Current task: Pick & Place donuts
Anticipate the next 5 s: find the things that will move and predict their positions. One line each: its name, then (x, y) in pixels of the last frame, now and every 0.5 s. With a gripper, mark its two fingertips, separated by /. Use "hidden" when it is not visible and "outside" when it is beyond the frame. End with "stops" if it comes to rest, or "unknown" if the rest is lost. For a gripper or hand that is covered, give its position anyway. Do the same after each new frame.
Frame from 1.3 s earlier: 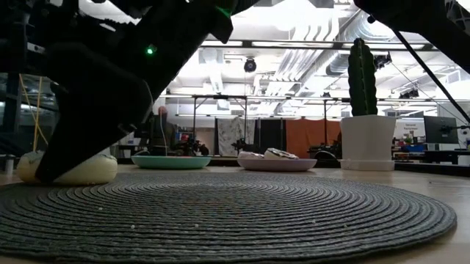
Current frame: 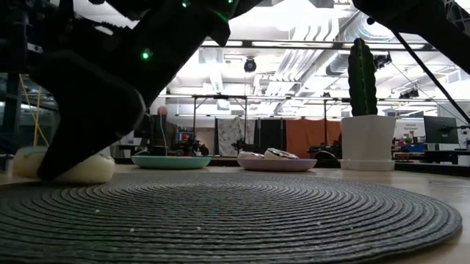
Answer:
pale yellow donut: (64, 165) (121, 133) (178, 102) (216, 103) (248, 113) (268, 129) (276, 144) (279, 151) (283, 153) (283, 157) (283, 158)
robot's right gripper: (41, 175)/(54, 167) (72, 107)/(84, 106) (164, 96)/(170, 98) (213, 102)/(218, 102) (239, 115)/(245, 115) (258, 126)/(266, 126) (262, 149)/(271, 148) (266, 152)/(275, 152) (267, 153)/(278, 152) (262, 148)/(284, 147) (256, 102)/(274, 106)

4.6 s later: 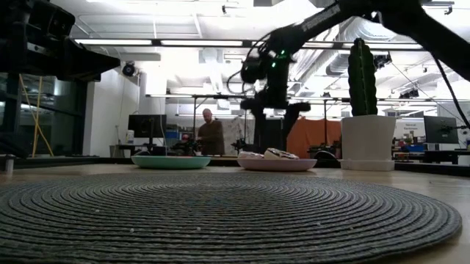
robot's right gripper: (263, 139)/(284, 139) (257, 93)/(273, 98) (283, 73)/(285, 76) (353, 61)/(352, 61) (372, 36)/(372, 37) (380, 45)/(380, 45) (379, 37)/(379, 37) (378, 38)/(378, 38) (373, 58)/(373, 58) (367, 64)/(367, 64) (367, 62)/(367, 62)

